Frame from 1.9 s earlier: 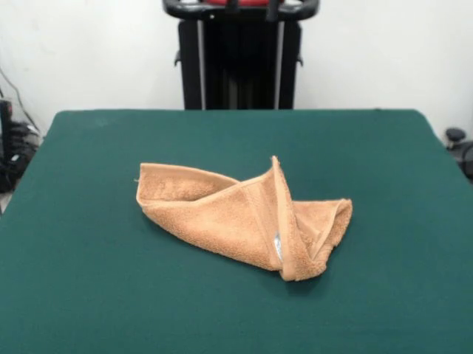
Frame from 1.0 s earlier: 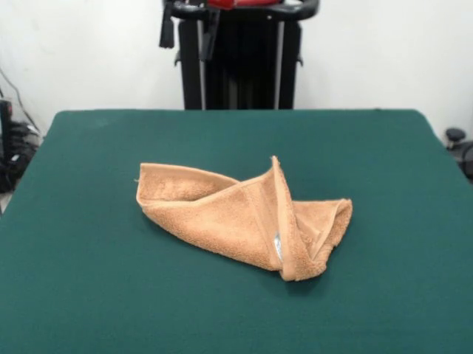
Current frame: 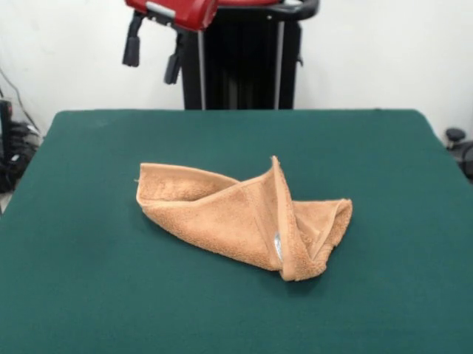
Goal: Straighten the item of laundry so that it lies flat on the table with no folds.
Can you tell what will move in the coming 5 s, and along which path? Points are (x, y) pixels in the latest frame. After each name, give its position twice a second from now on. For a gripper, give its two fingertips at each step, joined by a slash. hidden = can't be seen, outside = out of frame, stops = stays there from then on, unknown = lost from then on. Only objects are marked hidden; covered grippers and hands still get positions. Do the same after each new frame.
gripper: (164, 86)/(134, 74) (133, 126)/(101, 111) (114, 156)/(83, 140) (115, 172)/(83, 155) (138, 189)/(106, 173) (200, 197)/(166, 184) (271, 185)/(235, 175) (288, 179)/(251, 169) (247, 201)/(213, 190) (232, 221)/(200, 210) (272, 225)/(238, 215)

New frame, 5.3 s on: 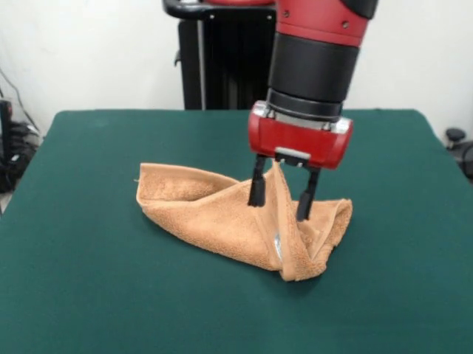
gripper: (298, 221)/(263, 212) (297, 200)/(261, 191) (281, 193)/(247, 184) (292, 199)/(258, 190) (317, 208)/(282, 201) (334, 206)/(299, 199) (338, 192)/(304, 183) (298, 182)/(268, 170) (275, 182)/(247, 169) (268, 183)/(240, 170) (256, 198)/(228, 187)

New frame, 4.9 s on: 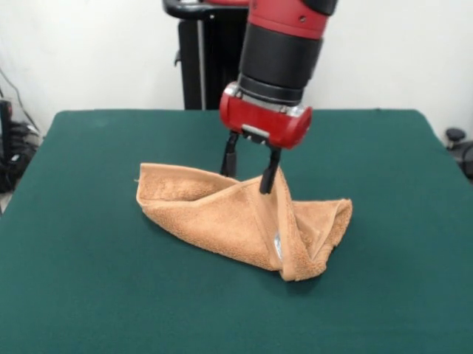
gripper: (261, 194)/(233, 182) (259, 211)/(231, 201) (316, 208)/(285, 199) (345, 195)/(314, 187) (304, 181)/(277, 171) (298, 175)/(270, 164) (297, 180)/(271, 169) (290, 181)/(263, 169) (279, 182)/(253, 170) (283, 193)/(257, 182) (285, 201)/(259, 190)

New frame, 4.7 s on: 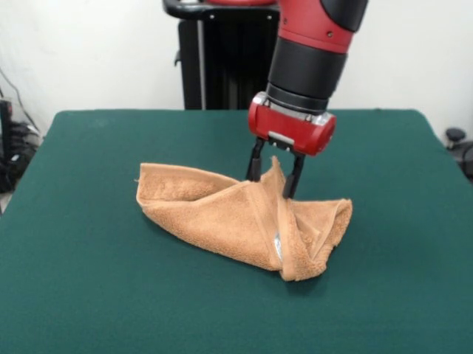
orange towel: (246, 219) (246, 219) (246, 219) (247, 219) (247, 218) (248, 218) (246, 218) (244, 220) (245, 219) (239, 214) (227, 207)
gripper: (284, 198)/(258, 187) (292, 202)/(265, 190) (301, 202)/(274, 192) (301, 201)/(274, 191) (307, 200)/(280, 190) (317, 196)/(290, 186) (286, 188)/(262, 175) (257, 186)/(257, 186) (273, 183)/(273, 183) (248, 171)/(248, 171) (161, 160)/(161, 160)

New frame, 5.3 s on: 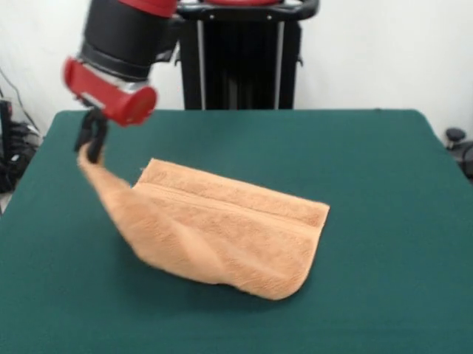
orange towel: (213, 226) (185, 243) (179, 251) (176, 250) (181, 246) (189, 240) (185, 237) (170, 240) (149, 249) (141, 262) (143, 265)
gripper: (80, 163)/(80, 163) (40, 197)/(40, 197) (60, 221)/(60, 221) (48, 224)/(48, 224) (51, 208)/(51, 208) (78, 157)/(78, 157) (91, 111)/(91, 111) (73, 106)/(73, 106) (38, 115)/(38, 115) (42, 145)/(42, 145) (54, 170)/(54, 170)

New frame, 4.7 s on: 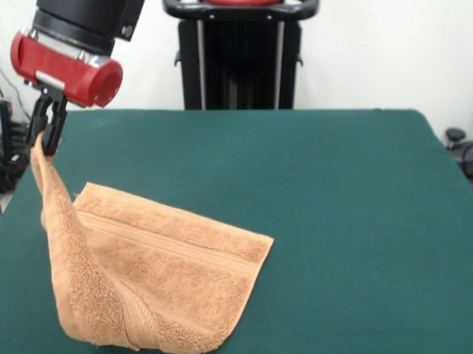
orange towel: (142, 265) (144, 265) (148, 261) (173, 169) (167, 95) (175, 64) (197, 44) (189, 50) (175, 59) (171, 57) (169, 50)
gripper: (42, 153)/(42, 153) (60, 175)/(60, 175) (107, 150)/(107, 150) (159, 24)/(159, 24) outside outside outside outside outside outside outside

